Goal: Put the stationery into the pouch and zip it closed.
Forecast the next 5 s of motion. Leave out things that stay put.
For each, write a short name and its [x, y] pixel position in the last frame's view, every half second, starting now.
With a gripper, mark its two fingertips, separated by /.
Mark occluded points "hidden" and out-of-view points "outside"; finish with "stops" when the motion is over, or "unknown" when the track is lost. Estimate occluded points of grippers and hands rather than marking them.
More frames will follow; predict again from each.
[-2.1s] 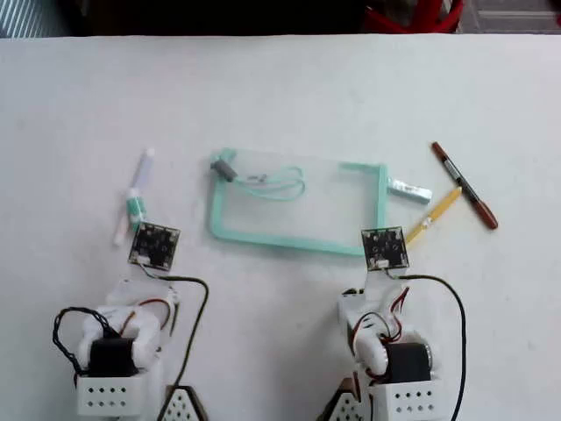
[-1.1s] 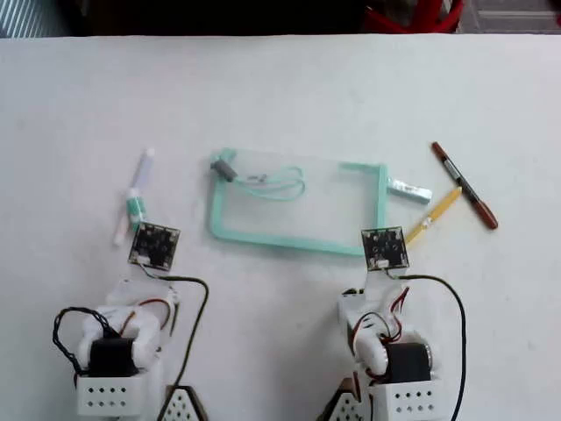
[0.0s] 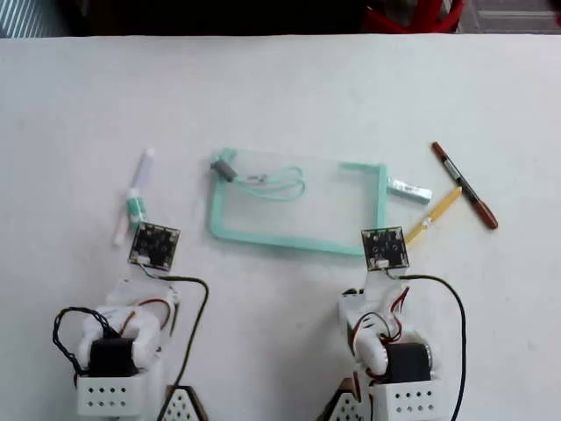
clear zip pouch with teal trim: [299, 202] [299, 202] [299, 202] [299, 202] [299, 202] [299, 202] [299, 202] [300, 199] [306, 187] [312, 174] [314, 160]
left gripper: [151, 286]/[161, 288] [151, 286]/[161, 288] [151, 286]/[161, 288] [142, 271]/[154, 274] [164, 229]/[181, 235] [194, 186]/[219, 193] [205, 158]/[242, 158] [212, 160]/[252, 162] [226, 142]/[256, 145] [241, 125]/[259, 128] [259, 105]/[269, 110]
right gripper: [352, 289]/[362, 289] [352, 289]/[362, 289] [346, 274]/[356, 272] [333, 232]/[377, 235] [342, 228]/[394, 234] [356, 231]/[409, 240] [358, 232]/[410, 240] [358, 232]/[410, 240] [358, 232]/[410, 240] [358, 232]/[410, 240] [364, 232]/[416, 241]

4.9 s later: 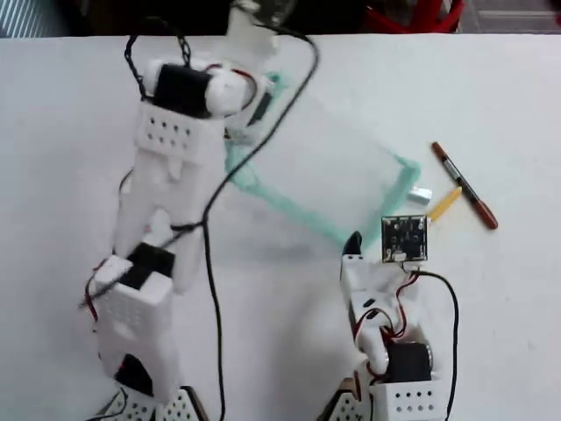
clear zip pouch with teal trim: [317, 164] [302, 145] [316, 147] [319, 147] [303, 136] [326, 140] [344, 164] [359, 180] [336, 221] [320, 203] [302, 169]
left gripper: [252, 111]/[262, 114] [285, 85]/[295, 92] [320, 95]/[330, 103] [324, 93]/[334, 101] [295, 70]/[305, 77] [308, 74]/[318, 82] [339, 99]/[349, 108] [365, 121]/[373, 132] [352, 140]/[357, 152] [361, 129]/[367, 139] [285, 80]/[294, 88]
right gripper: [358, 232]/[410, 240] [389, 232]/[440, 245] [388, 232]/[439, 245] [388, 232]/[439, 245] [388, 232]/[439, 245] [388, 232]/[439, 245] [392, 219]/[448, 226] [394, 198]/[453, 201] [401, 139]/[469, 147] [380, 175]/[452, 172] [362, 164]/[442, 157]

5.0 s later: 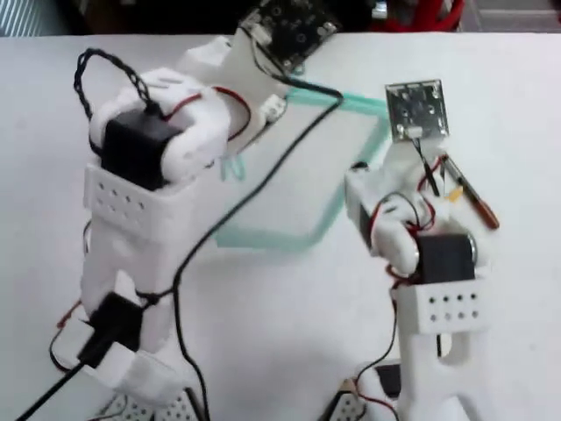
clear zip pouch with teal trim: [301, 167] [278, 166] [259, 196] [235, 215] [234, 209] [230, 198] [216, 196] [191, 211] [180, 214] [217, 192] [276, 167]
left gripper: [280, 77]/[289, 85] [271, 90]/[277, 99] [215, 110]/[218, 118] [181, 147]/[184, 156] [162, 138]/[165, 148] [143, 130]/[148, 139] [132, 139]/[140, 146] [130, 172]/[140, 178] [131, 177]/[141, 182] [179, 133]/[189, 138] [251, 94]/[262, 101]
right gripper: [361, 163]/[441, 156] [392, 167]/[487, 143] [385, 162]/[475, 134] [366, 186]/[451, 150] [301, 204]/[359, 139] [284, 183]/[337, 113] [278, 184]/[327, 111] [261, 195]/[297, 119] [276, 189]/[317, 112] [330, 180]/[391, 130] [378, 190]/[452, 183]

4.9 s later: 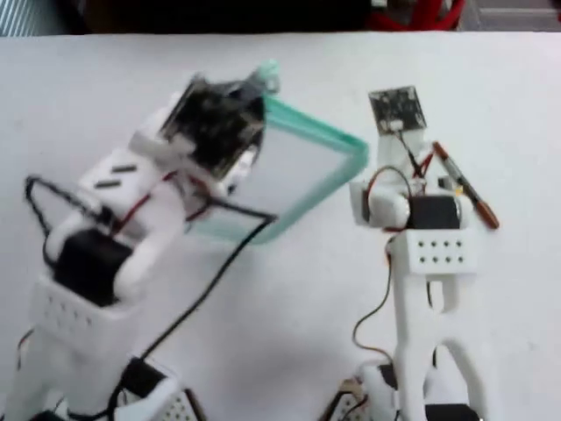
clear zip pouch with teal trim: [273, 167] [282, 168] [252, 174] [252, 174] [252, 174] [252, 177] [259, 164] [258, 160] [279, 158] [299, 158] [287, 168]
left gripper: [250, 87]/[260, 94] [255, 112]/[266, 120] [216, 130]/[226, 138] [216, 130]/[226, 138] [216, 130]/[226, 138] [218, 132]/[229, 139] [267, 172]/[278, 181] [281, 211]/[287, 222] [195, 188]/[256, 239] [127, 168]/[193, 178] [114, 186]/[171, 187]
right gripper: [372, 191]/[443, 181] [396, 185]/[478, 189] [354, 199]/[437, 165] [321, 200]/[392, 157] [288, 200]/[346, 150] [285, 193]/[308, 182] [281, 181]/[296, 174] [269, 181]/[284, 176] [287, 184]/[302, 181] [304, 187]/[319, 184] [294, 197]/[309, 193]

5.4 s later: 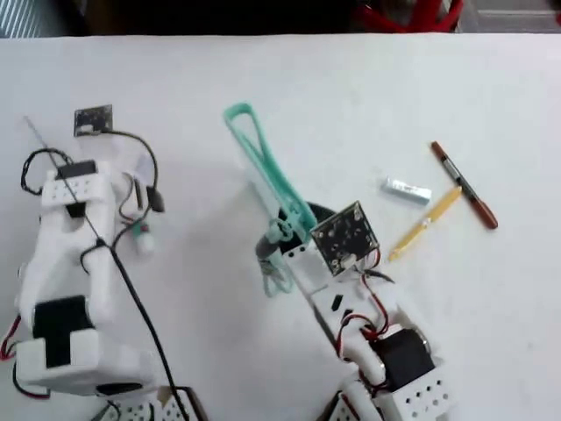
clear zip pouch with teal trim: [272, 178] [272, 178] [272, 178] [272, 178] [272, 178] [273, 177] [274, 174] [272, 165] [274, 158] stops
green and white glue stick: [139, 220] [136, 219] [134, 191] [168, 127] [231, 91] [249, 91] [253, 87] hidden hidden hidden hidden
left gripper: [113, 207]/[162, 211] [121, 205]/[151, 206] [125, 172]/[147, 172] [157, 103]/[187, 104] [216, 70]/[250, 74] [236, 70]/[267, 75] [241, 66]/[270, 71] [244, 89]/[284, 98] [176, 112]/[230, 116] [131, 124]/[178, 123] [132, 135]/[163, 136]
right gripper: [280, 207]/[296, 201] [280, 207]/[296, 201] [280, 207]/[296, 201] [280, 207]/[296, 201] [280, 207]/[296, 201] [281, 207]/[296, 200] [281, 206]/[297, 199] [287, 204]/[302, 197] [292, 201]/[307, 194] stops

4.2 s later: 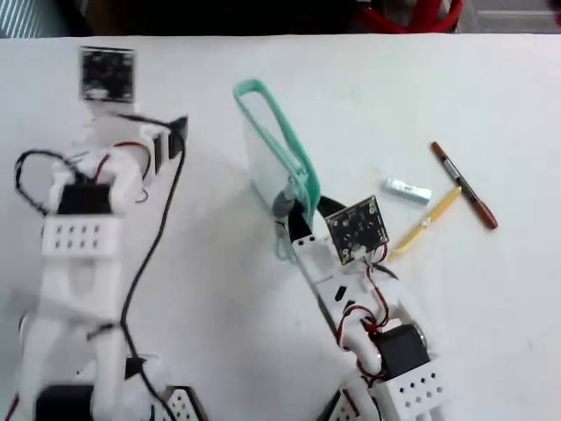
pale lavender and pink pen: hidden hidden hidden hidden [194, 84] [254, 42] hidden hidden hidden hidden hidden
left gripper: [130, 117]/[188, 116] [131, 128]/[172, 128] [133, 140]/[157, 141] [139, 125]/[151, 128] [187, 51]/[208, 58] [239, 5]/[264, 6] [241, 27]/[280, 34] [236, 48]/[286, 58] [207, 63]/[255, 70] [170, 88]/[217, 92] [142, 117]/[186, 124]

